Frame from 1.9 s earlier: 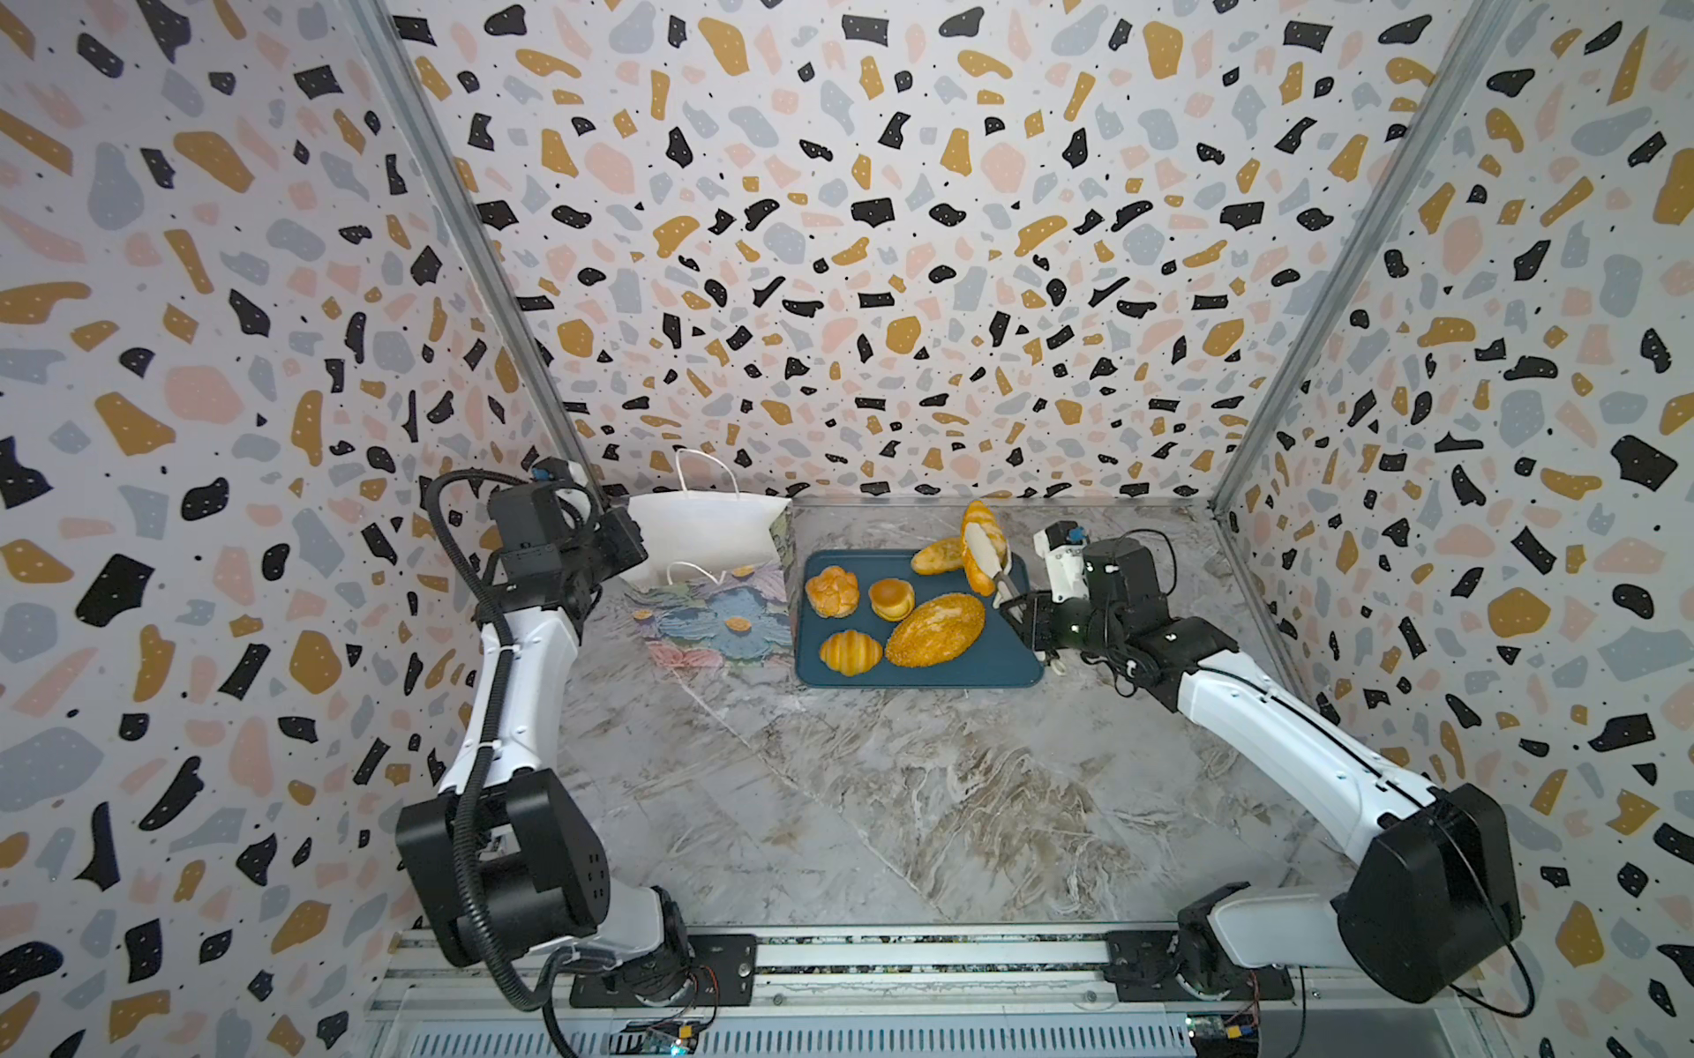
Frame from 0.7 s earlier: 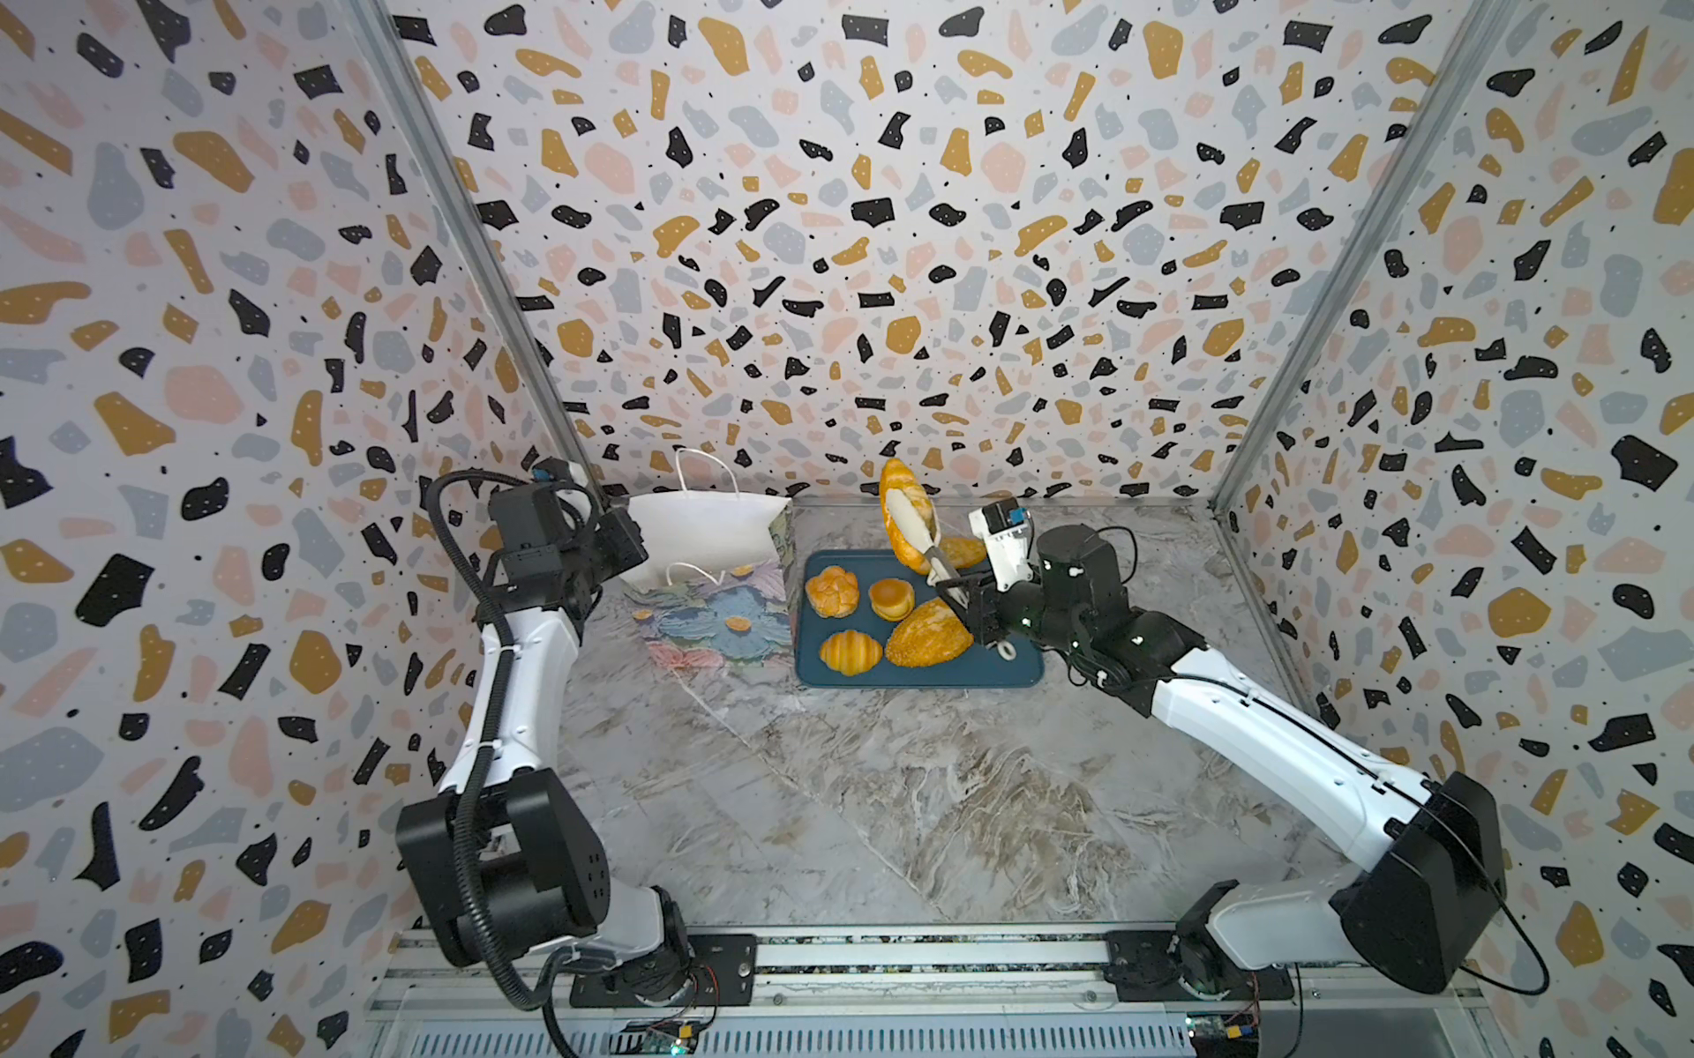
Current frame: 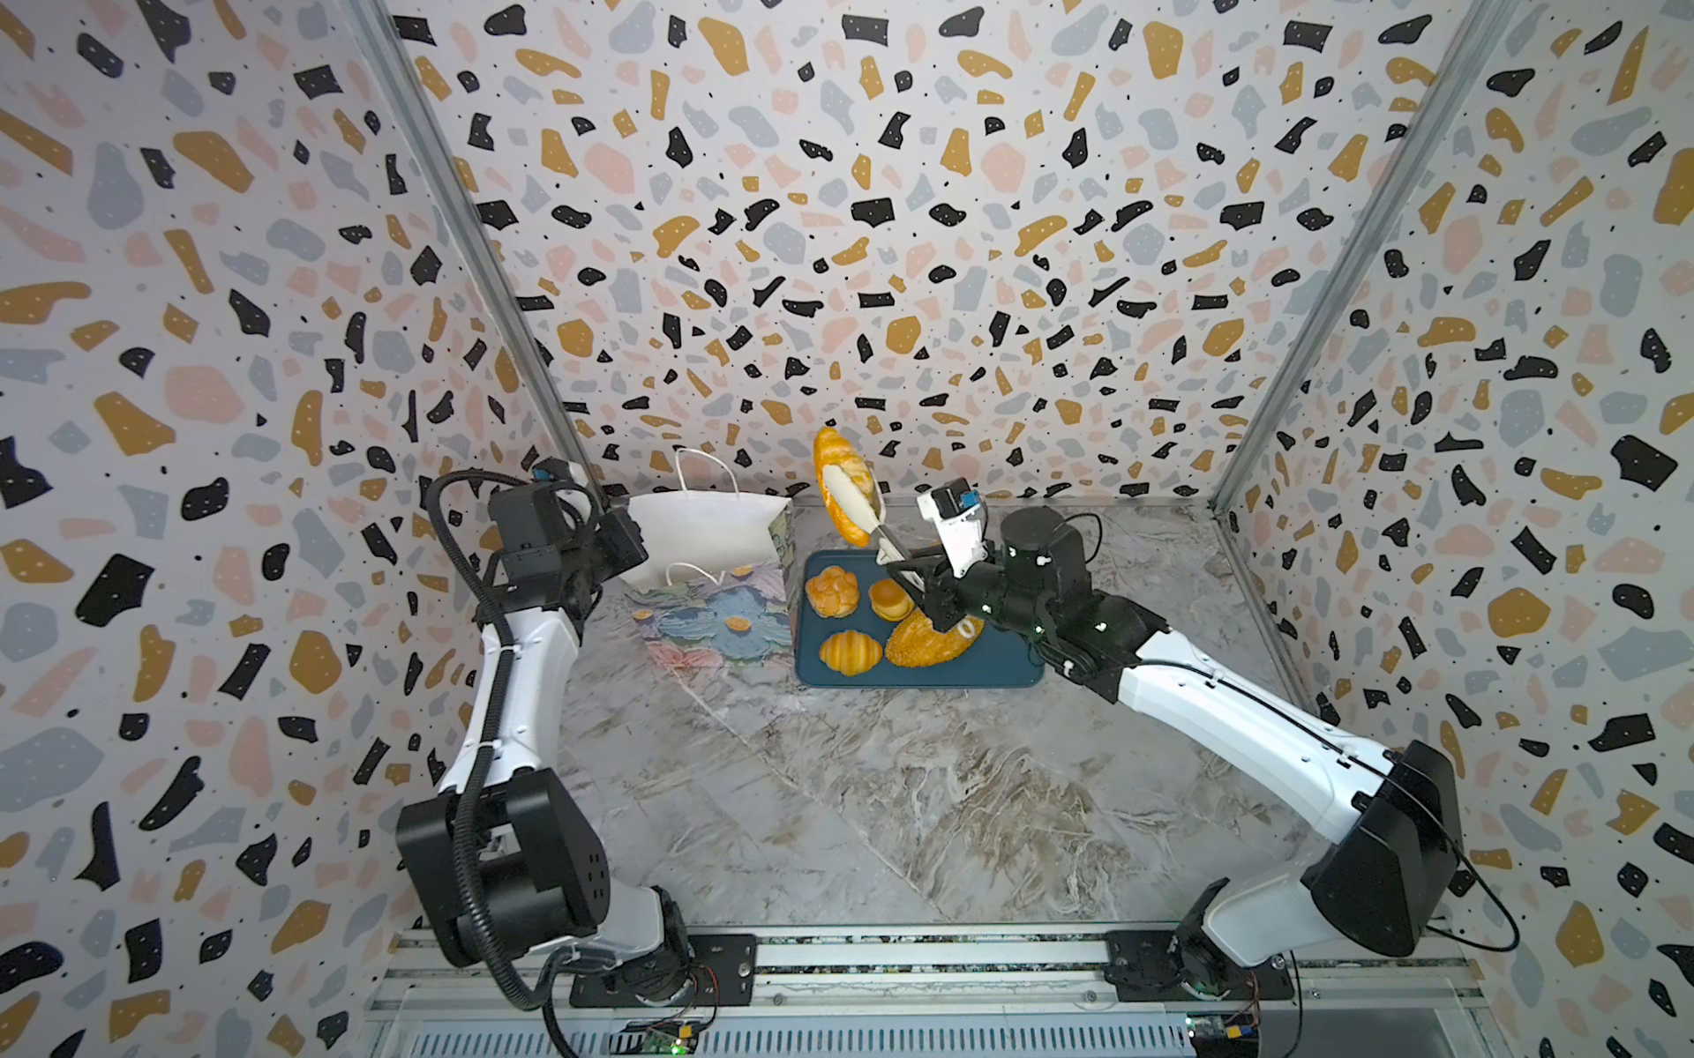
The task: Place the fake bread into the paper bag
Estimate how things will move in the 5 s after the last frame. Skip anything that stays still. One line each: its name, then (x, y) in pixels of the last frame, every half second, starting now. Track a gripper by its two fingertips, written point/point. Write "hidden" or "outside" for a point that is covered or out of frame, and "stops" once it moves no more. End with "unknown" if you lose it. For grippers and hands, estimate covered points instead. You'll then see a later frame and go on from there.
long ridged bread loaf: (844, 487) (791, 481) (742, 485) (708, 488) (701, 489) hidden hidden hidden hidden hidden hidden
right gripper: (829, 468)/(865, 468) (770, 468)/(810, 463) (721, 475)/(762, 466) (685, 484)/(729, 467) (674, 499)/(727, 466) (683, 509)/(751, 466) (722, 513)/(795, 477) (763, 537)/(835, 505) (816, 546)/(890, 524) (849, 557)/(915, 543) (862, 562)/(920, 551)

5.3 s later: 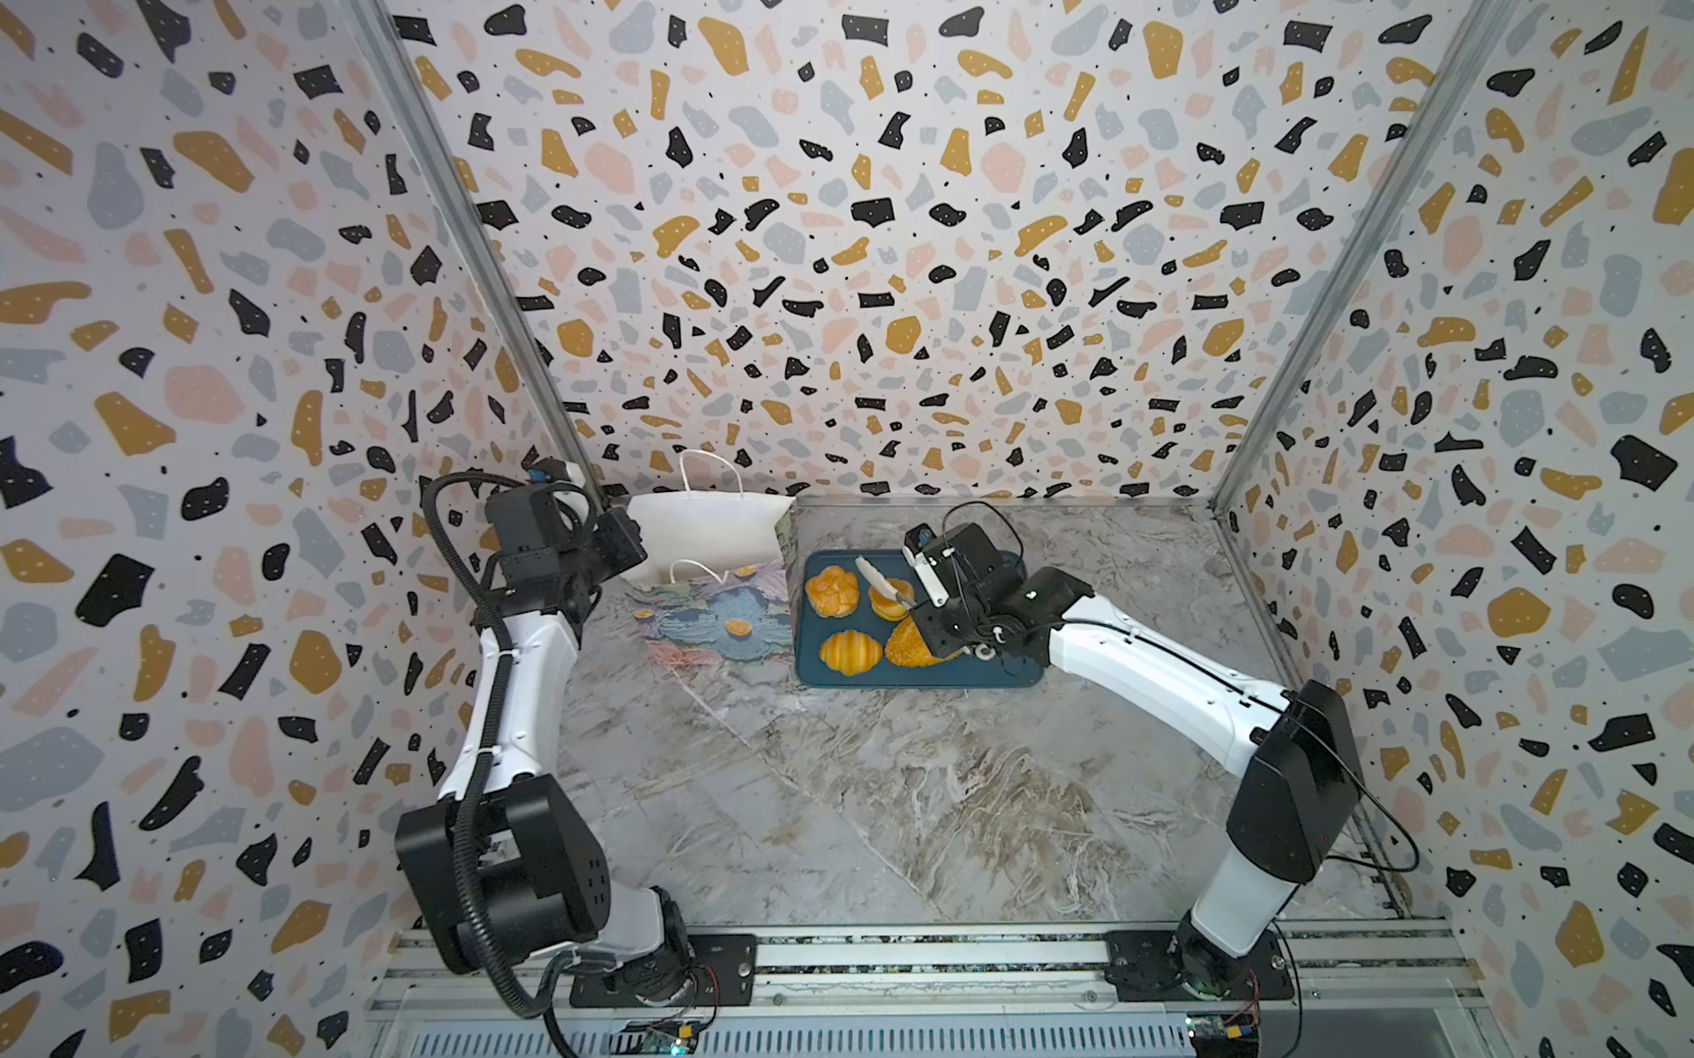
small round flat bun: (892, 598) (892, 598) (892, 598) (892, 598) (892, 598) (892, 598) (894, 596) (898, 592) (903, 583) (905, 567) (894, 544)
right gripper: (858, 561)/(911, 548) (858, 573)/(904, 558) (859, 583)/(903, 567) (860, 591)/(903, 575) (861, 596)/(903, 580) (867, 597)/(901, 583) (876, 592)/(900, 583) (882, 585)/(903, 577) (887, 574)/(908, 566) (891, 554)/(911, 547) (881, 528)/(901, 523)

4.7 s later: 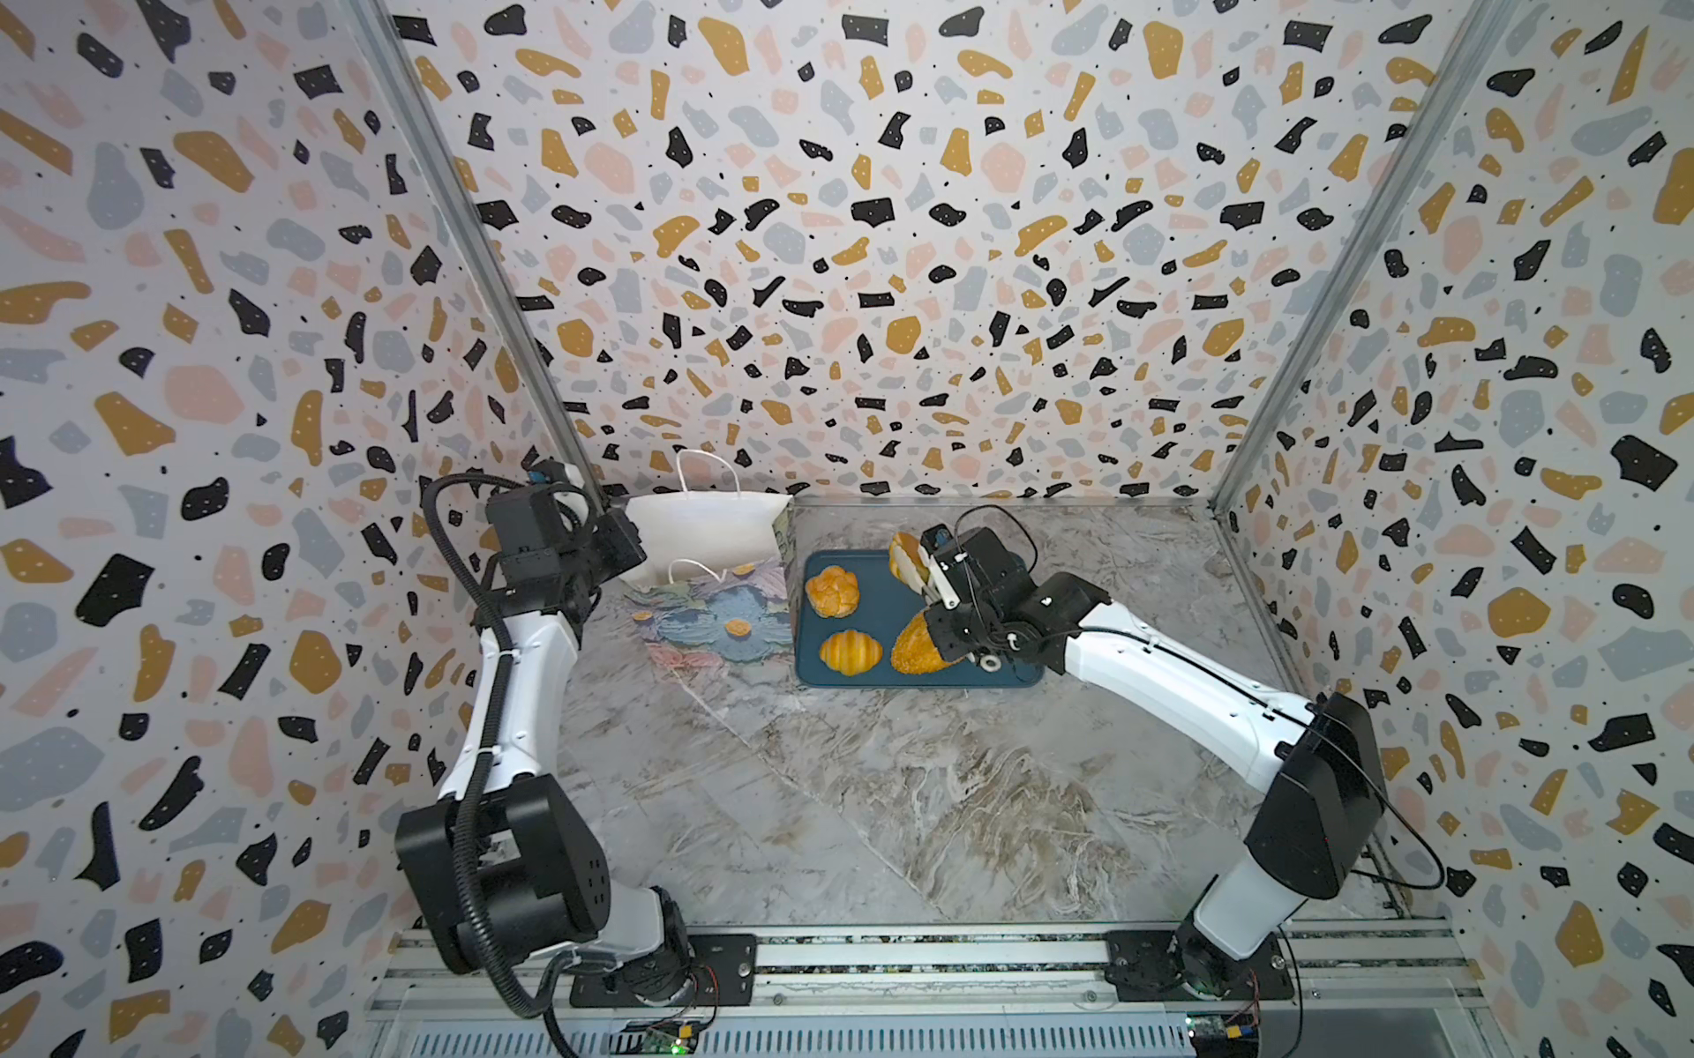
small round flat bun: (905, 558) (884, 532) (842, 516) (805, 505) (767, 506) (730, 508) (717, 518) (712, 555) hidden hidden hidden
right gripper: (892, 542)/(911, 537) (871, 516)/(892, 510) (826, 505)/(850, 495) (786, 497)/(813, 487) (748, 500)/(773, 488) (709, 502)/(733, 489) (693, 517)/(718, 498) (692, 527)/(746, 496) (712, 529)/(778, 493) (746, 543)/(821, 508) (792, 565)/(865, 534)

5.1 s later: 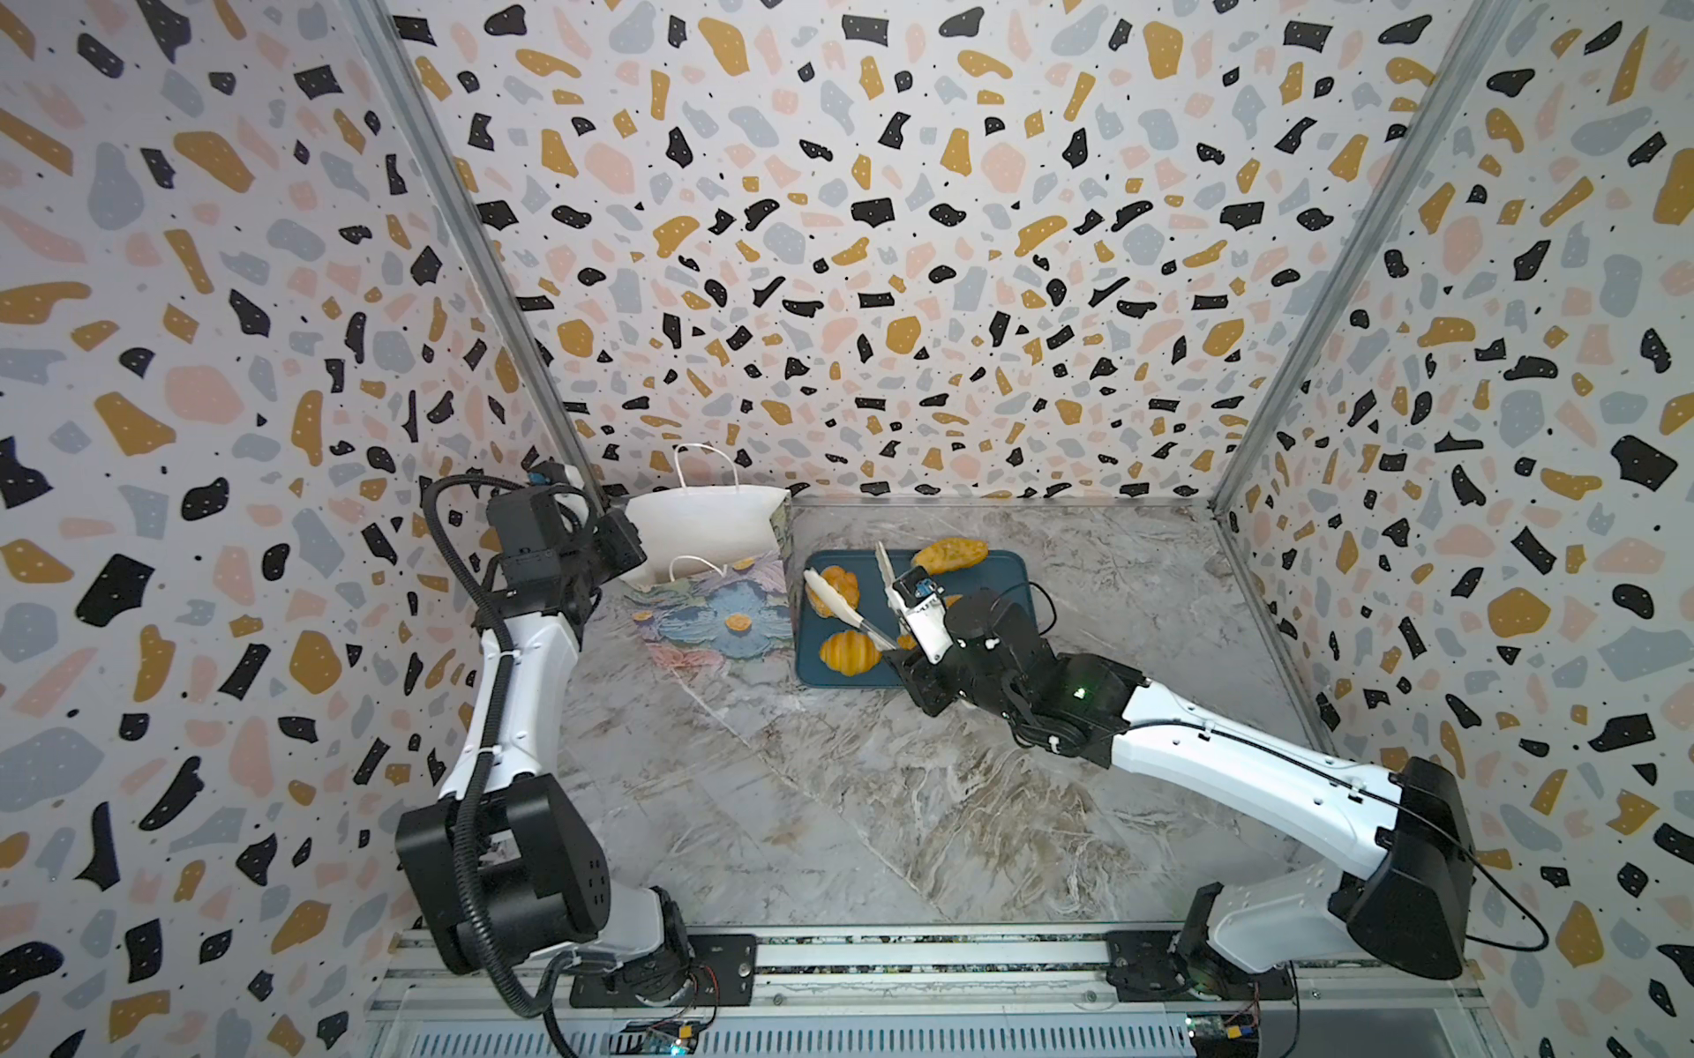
striped oval bread roll: (850, 651) (850, 651) (850, 651) (850, 651) (850, 651) (850, 651) (850, 651) (850, 649) (854, 642) (857, 631) (858, 617)
right gripper: (805, 571)/(876, 542) (813, 612)/(882, 578) (813, 638)/(880, 600) (819, 656)/(880, 619) (819, 651)/(874, 619) (814, 653)/(864, 621) (821, 662)/(857, 630) (824, 651)/(856, 631) (828, 640)/(859, 623) (831, 624)/(865, 613) (833, 609)/(868, 598)

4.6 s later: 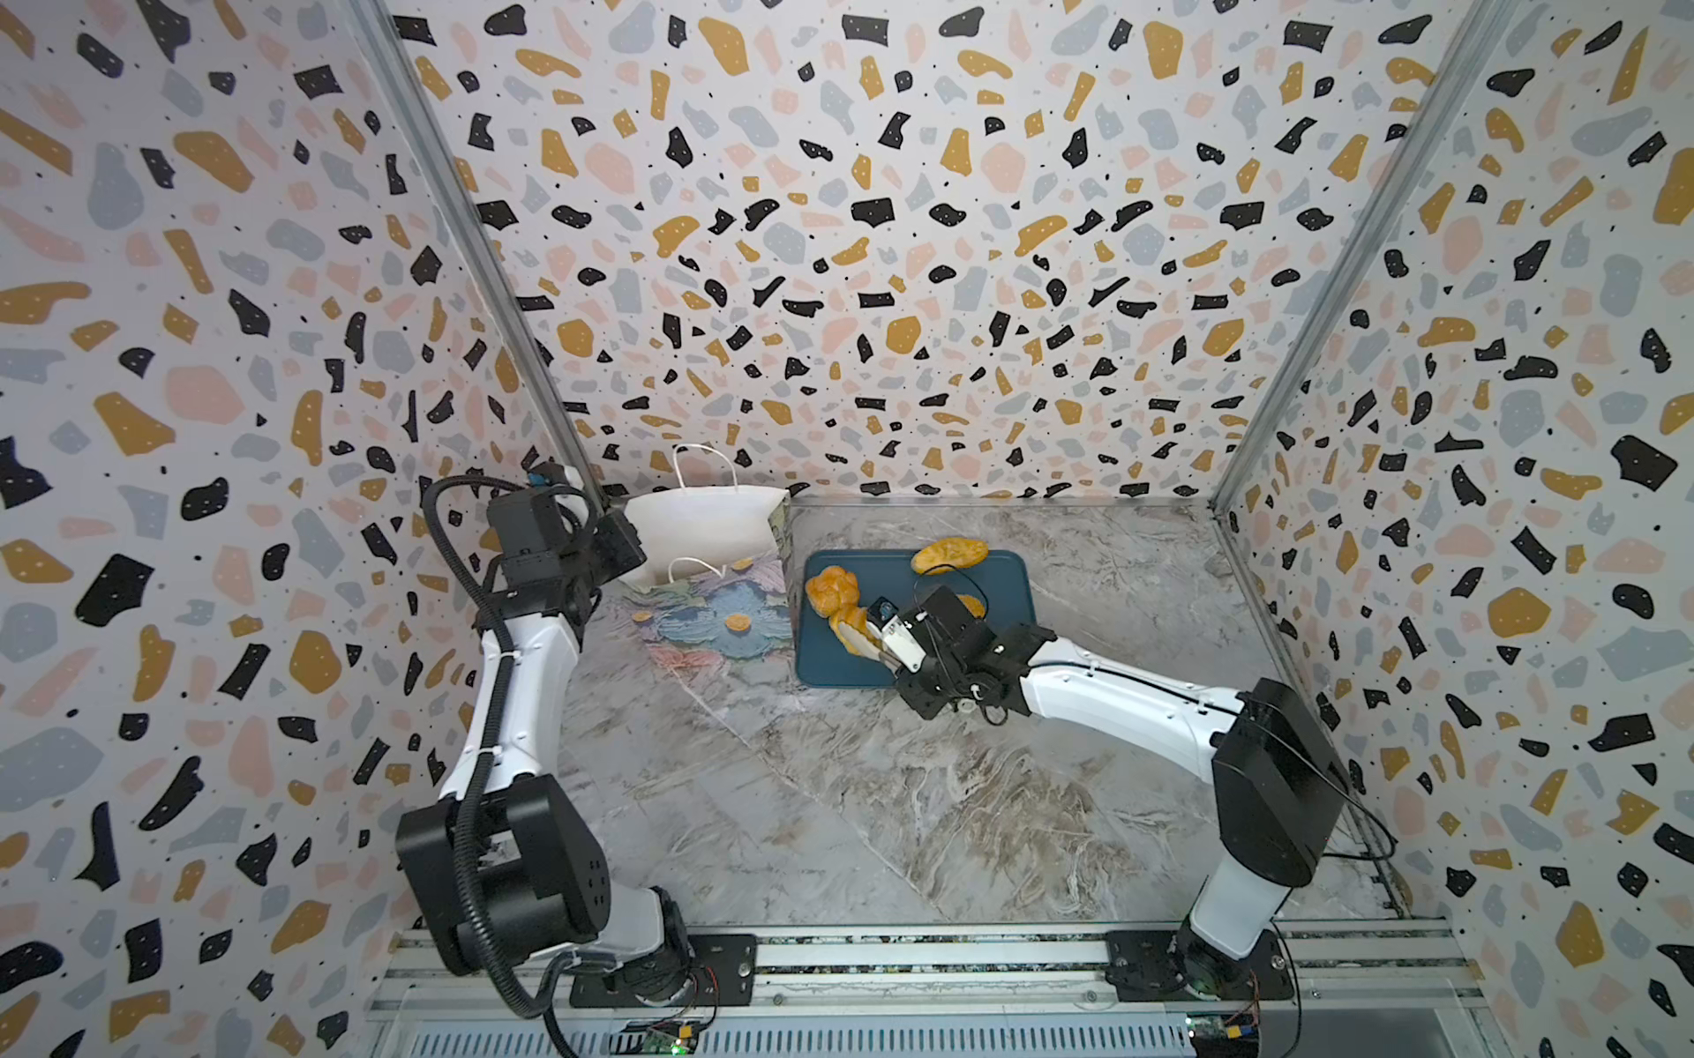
striped oval bread roll: (858, 630) (858, 614) (858, 598) (839, 566) (821, 533) (805, 509) (789, 487) (758, 484) (720, 497) (696, 510) hidden
right gripper: (831, 622)/(865, 611) (834, 606)/(868, 595) (836, 590)/(871, 579) (818, 555)/(852, 548) (802, 522)/(834, 514) (786, 497)/(819, 490) (770, 473)/(805, 468) (741, 473)/(776, 467) (701, 487)/(736, 476) (678, 501)/(713, 489) (663, 516)/(716, 492)

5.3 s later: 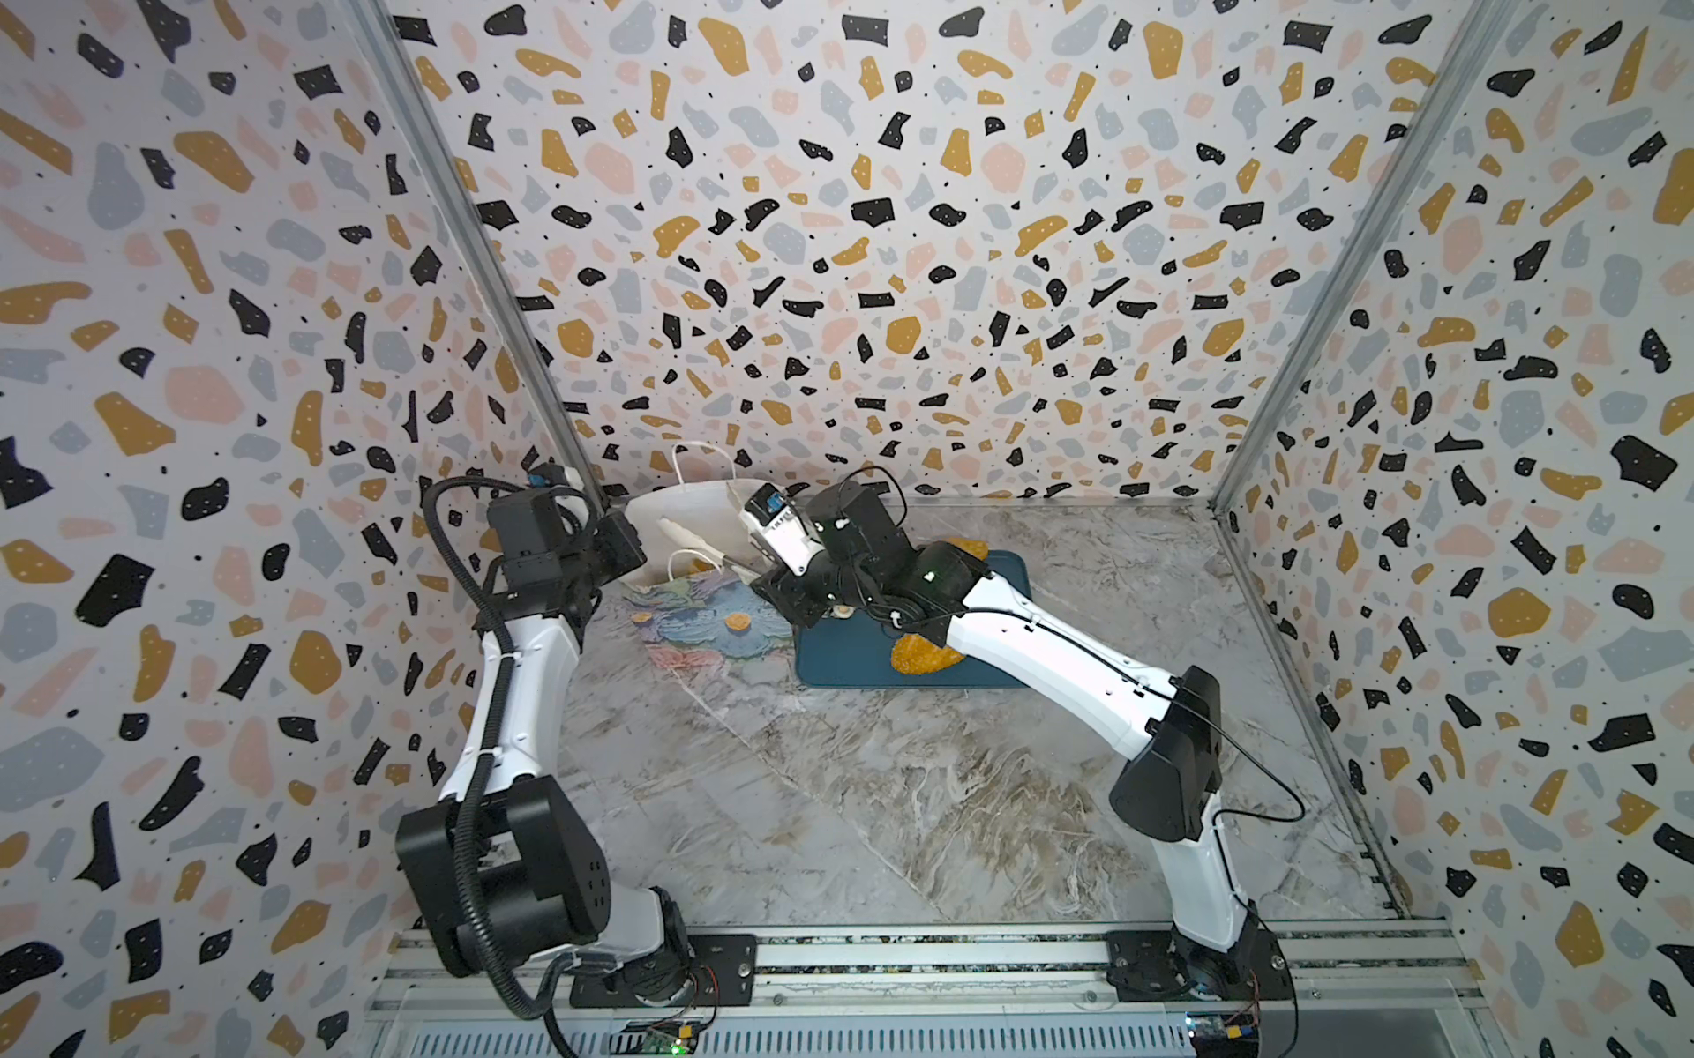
right gripper: (659, 521)/(728, 487) (677, 528)/(746, 489) (727, 536)/(799, 502) (785, 544)/(861, 517) (840, 552)/(918, 534) (883, 561)/(953, 562) (925, 571)/(989, 589) (937, 599)/(994, 628) (929, 621)/(982, 653) stops

